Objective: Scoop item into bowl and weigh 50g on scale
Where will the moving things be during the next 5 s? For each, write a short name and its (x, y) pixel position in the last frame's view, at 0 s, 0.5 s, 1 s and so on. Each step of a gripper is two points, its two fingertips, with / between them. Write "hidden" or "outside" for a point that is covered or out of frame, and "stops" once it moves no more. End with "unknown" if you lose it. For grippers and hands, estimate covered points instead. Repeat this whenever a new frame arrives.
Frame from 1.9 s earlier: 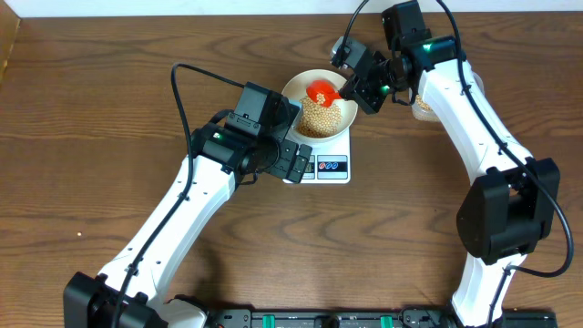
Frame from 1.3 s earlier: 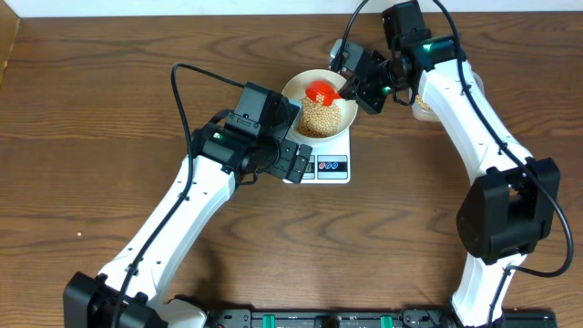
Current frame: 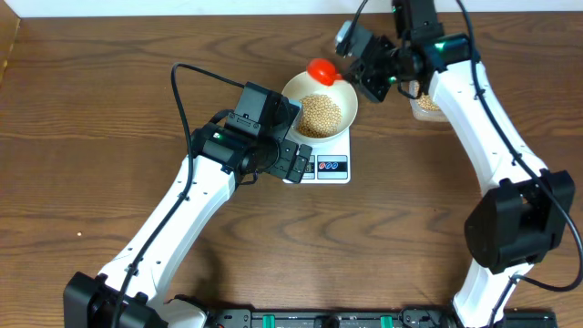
red plastic scoop: (325, 72) (399, 46) (442, 76) (451, 92) (445, 90) (436, 88) (435, 88) (450, 85) (435, 78) (405, 77) (363, 82)
robot's right gripper: (348, 73)/(348, 73) (419, 55)/(419, 55) (458, 78)/(458, 78) (460, 96)/(460, 96) (452, 90)/(452, 90) (443, 90)/(443, 90) (444, 91)/(444, 91) (461, 88)/(461, 88) (452, 84)/(452, 84) (433, 80)/(433, 80) (387, 87)/(387, 87)

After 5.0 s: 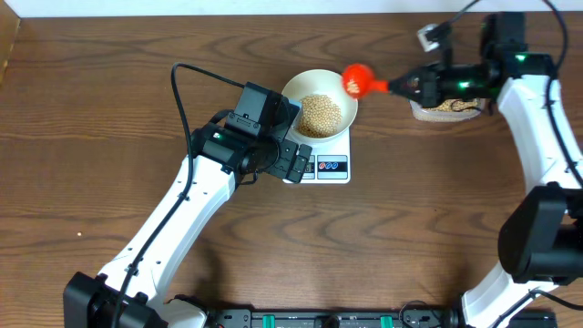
red plastic scoop: (363, 82) (338, 94) (339, 83) (330, 79) (332, 69) (347, 56) (412, 59) (460, 68) (459, 81) (452, 89) (444, 92)
robot's right gripper: (387, 87)/(387, 87) (362, 96)/(362, 96) (356, 86)/(356, 86) (346, 88)/(346, 88) (345, 79)/(345, 79) (357, 69)/(357, 69) (431, 68)/(431, 68) (472, 75)/(472, 75) (469, 84)/(469, 84) (461, 94)/(461, 94) (448, 97)/(448, 97)

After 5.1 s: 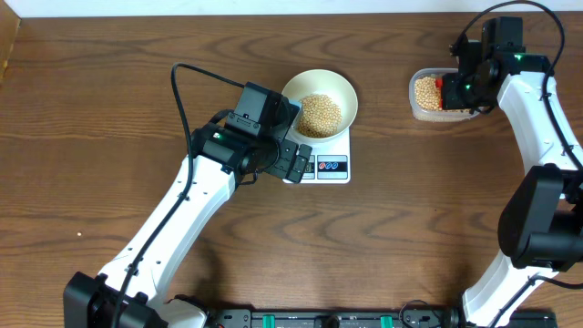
red plastic scoop: (443, 92) (446, 93) (450, 90) (452, 76) (432, 67) (404, 60) (376, 63) (355, 72) (334, 81) (334, 84) (334, 86)
robot's right gripper: (446, 97)/(446, 97) (454, 97)/(454, 97) (464, 94)/(464, 94) (467, 81)/(467, 81) (451, 73)/(451, 73) (433, 68)/(433, 68) (378, 75)/(378, 75) (362, 82)/(362, 82) (357, 86)/(357, 86) stops

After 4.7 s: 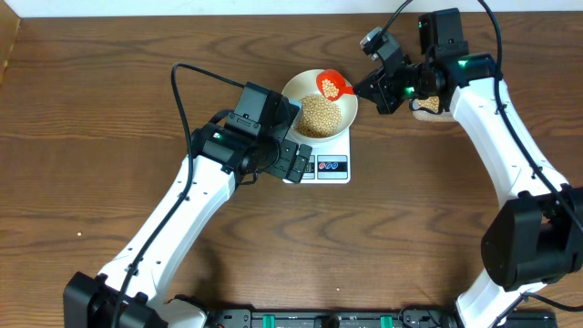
red plastic scoop: (334, 86) (334, 86) (325, 93) (327, 89) (339, 77) (361, 68) (383, 60) (407, 53) (446, 69) (454, 75) (426, 62)
robot's right gripper: (355, 89)/(355, 89) (356, 89)/(356, 89) (344, 97)/(344, 97) (349, 92)/(349, 92) (361, 82)/(361, 82) (358, 81)/(358, 81) (365, 75)/(365, 75) (444, 62)/(444, 62) (474, 80)/(474, 80) (459, 86)/(459, 86) (460, 85)/(460, 85)

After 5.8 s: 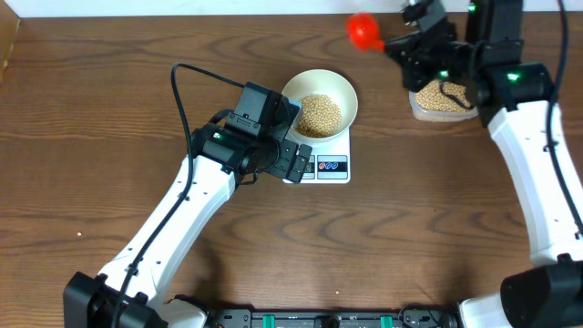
red plastic scoop: (367, 34) (325, 75) (323, 85) (325, 89) (324, 91) (322, 93) (321, 95) (316, 100) (311, 105) (310, 105) (315, 96)
robot's right gripper: (384, 50)/(384, 50) (343, 86)/(343, 86) (336, 97)/(336, 97) (339, 95)/(339, 95) (339, 95)/(339, 95) (337, 100)/(337, 100) (335, 104)/(335, 104) (328, 107)/(328, 107) (323, 110)/(323, 110) (325, 110)/(325, 110) (337, 100)/(337, 100)

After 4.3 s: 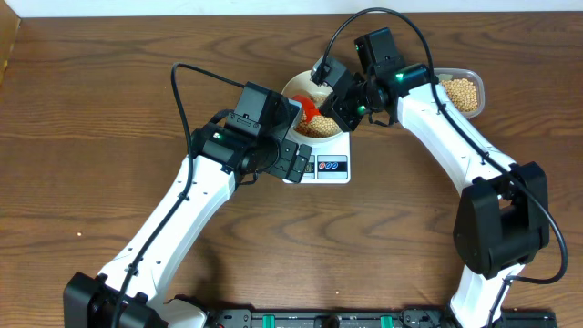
red plastic scoop: (308, 108) (313, 100) (319, 89) (329, 81) (364, 69) (400, 56) (450, 60) (475, 70) (468, 71) (471, 70) (465, 67)
robot's right gripper: (322, 111)/(322, 111) (333, 105)/(333, 105) (343, 91)/(343, 91) (353, 86)/(353, 86) (360, 81)/(360, 81) (419, 64)/(419, 64) (478, 70)/(478, 70) (497, 81)/(497, 81) (473, 79)/(473, 79) (477, 78)/(477, 78) (476, 63)/(476, 63)

